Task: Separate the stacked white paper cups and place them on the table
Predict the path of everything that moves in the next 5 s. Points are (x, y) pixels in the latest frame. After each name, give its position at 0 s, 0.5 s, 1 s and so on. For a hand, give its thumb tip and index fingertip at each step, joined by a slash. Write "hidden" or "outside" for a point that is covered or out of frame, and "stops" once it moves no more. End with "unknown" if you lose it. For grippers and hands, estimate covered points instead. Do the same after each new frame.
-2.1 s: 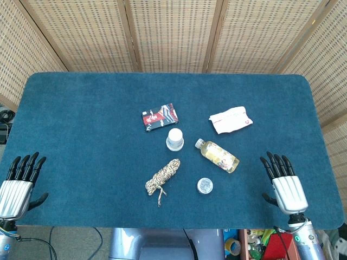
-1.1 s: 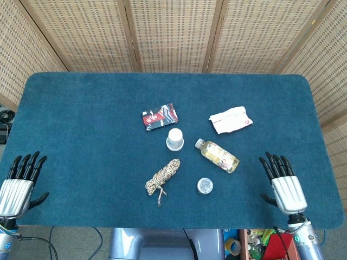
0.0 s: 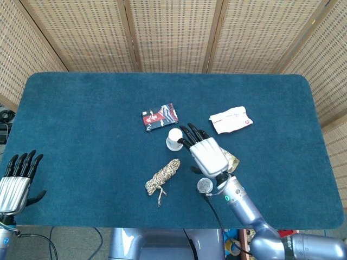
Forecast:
white paper cup: (175, 139) (175, 139) (175, 139) (175, 139) (175, 139) (175, 137) (175, 131) (174, 124) (169, 124) stops
white paper cup: (175, 140) (175, 140) (175, 140) (175, 140) (175, 140) (175, 138) (174, 132) (171, 125) (166, 125) stops
left robot hand: (46, 191)/(42, 155) (45, 189)/(42, 154) (45, 189)/(43, 153) (45, 189)/(43, 153) (47, 189)/(45, 154) (47, 189)/(46, 153) (47, 187)/(45, 152) (49, 186)/(47, 151) (53, 184)/(50, 149) (70, 177)/(63, 141) (96, 166)/(84, 130)
right robot hand: (191, 168)/(179, 141) (178, 157)/(164, 131) (176, 149)/(164, 124) (178, 147)/(167, 122) (178, 146)/(169, 123) (178, 144)/(173, 122) (178, 139)/(176, 118) (177, 132)/(180, 112) (173, 131)/(178, 112) stops

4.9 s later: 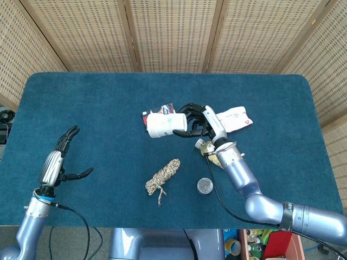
white paper cup: (168, 125) (169, 125) (169, 128) (169, 129) (169, 130) (169, 130) (170, 131) (171, 132) stops
white paper cup: (165, 125) (165, 126) (165, 129) (165, 130) (166, 130) (166, 131) (167, 132) stops
left robot hand: (92, 168)/(79, 129) (113, 158)/(108, 133) (126, 159)/(123, 141) (132, 150)/(130, 136) (140, 147)/(138, 136) (146, 149)/(145, 137) (153, 149)/(150, 138) (156, 148)/(153, 137) stops
right robot hand: (173, 131)/(178, 113) (173, 132)/(178, 114) (173, 135)/(178, 116) (173, 136)/(178, 118) (174, 136)/(179, 118) (174, 136)/(178, 118) (175, 137)/(179, 119) (176, 138)/(180, 120) stops

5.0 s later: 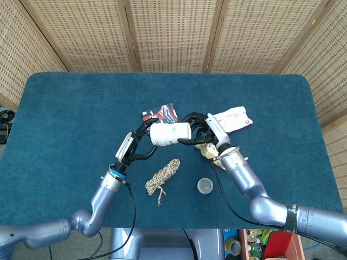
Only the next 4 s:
white paper cup: (173, 133) (177, 132) (189, 132) (213, 131) (236, 132) (245, 138) (233, 141) (223, 140) (223, 140)
white paper cup: (167, 134) (158, 134) (137, 132) (120, 138) (109, 146) (102, 158) (103, 161) stops
left robot hand: (157, 145)/(155, 138) (148, 146)/(146, 139) (130, 146)/(127, 140) (114, 151)/(112, 147) (104, 157)/(102, 154) (100, 160)/(103, 144) (90, 167)/(91, 139) (74, 182)/(74, 151) (62, 192)/(63, 161)
right robot hand: (178, 140)/(182, 121) (182, 138)/(186, 120) (193, 138)/(198, 120) (215, 139)/(221, 121) (236, 141)/(242, 123) (245, 146)/(250, 129) (251, 157)/(254, 127) (261, 174)/(261, 141) (269, 185)/(268, 151)

